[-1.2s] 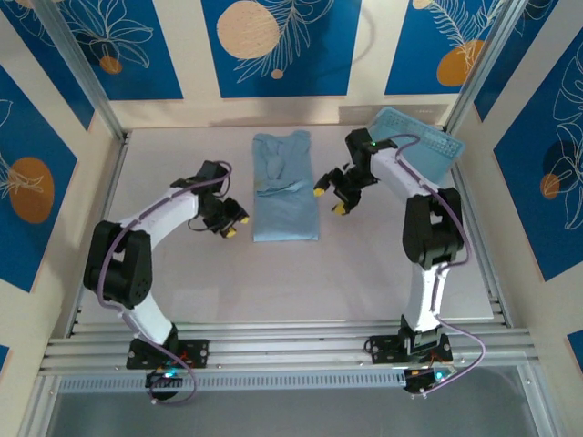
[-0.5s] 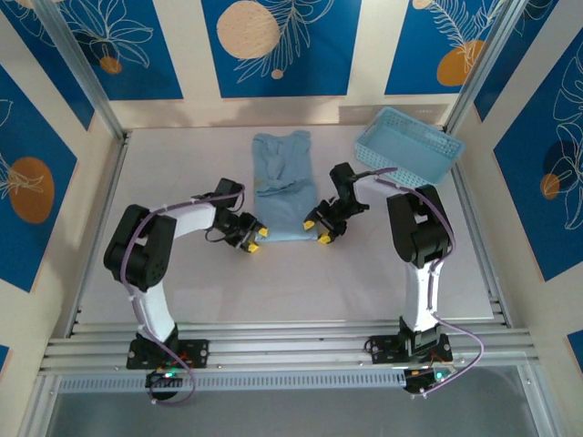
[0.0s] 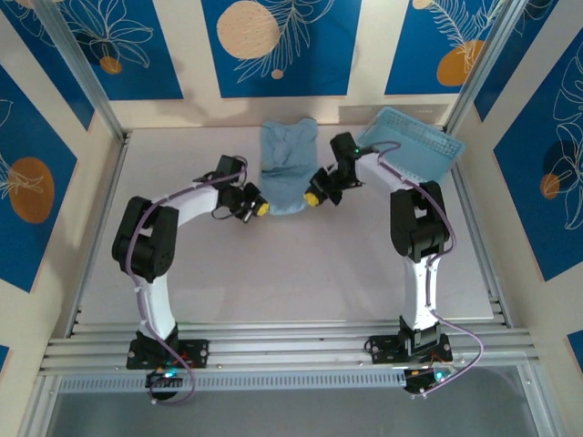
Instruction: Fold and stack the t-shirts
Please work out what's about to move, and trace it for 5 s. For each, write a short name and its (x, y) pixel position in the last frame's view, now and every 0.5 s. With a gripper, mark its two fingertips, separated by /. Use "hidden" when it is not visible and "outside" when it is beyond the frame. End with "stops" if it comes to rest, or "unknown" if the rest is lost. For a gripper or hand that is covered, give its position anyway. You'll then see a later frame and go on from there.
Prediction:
blue printed t-shirt: (288, 168) (286, 179) (290, 223) (294, 246) (295, 237) (295, 227) (296, 221) (296, 221) (296, 221) (255, 202) (213, 182)
robot's left gripper: (266, 208)/(266, 208) (258, 208)/(258, 208) (253, 282)/(253, 282) (255, 262)/(255, 262) (263, 229)/(263, 229) (269, 201)/(269, 201) (250, 199)/(261, 187) (291, 247)/(300, 235) (309, 252)/(317, 231) (311, 250)/(316, 234) (257, 214)/(256, 208)
robot's right gripper: (306, 200)/(307, 200) (310, 202)/(311, 202) (321, 279)/(321, 280) (325, 270)/(326, 271) (328, 228)/(328, 229) (318, 199)/(319, 201) (324, 178)/(336, 194) (326, 213)/(334, 220) (336, 219)/(346, 230) (340, 223)/(350, 234) (342, 225)/(351, 236)

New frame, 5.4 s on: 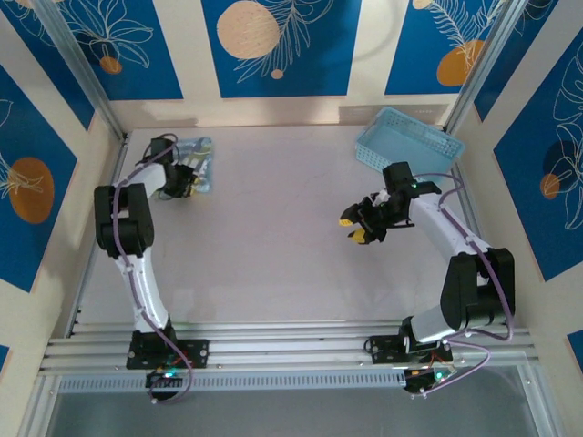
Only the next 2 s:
robot's left gripper: (194, 189)/(196, 184) (183, 190)/(194, 171) (161, 157)/(182, 133) (144, 239)/(177, 226) (160, 225)/(191, 219)
robot's right gripper: (340, 224)/(349, 235) (331, 218)/(345, 234) (350, 160)/(375, 178) (368, 210)/(400, 217) (377, 206)/(408, 210)

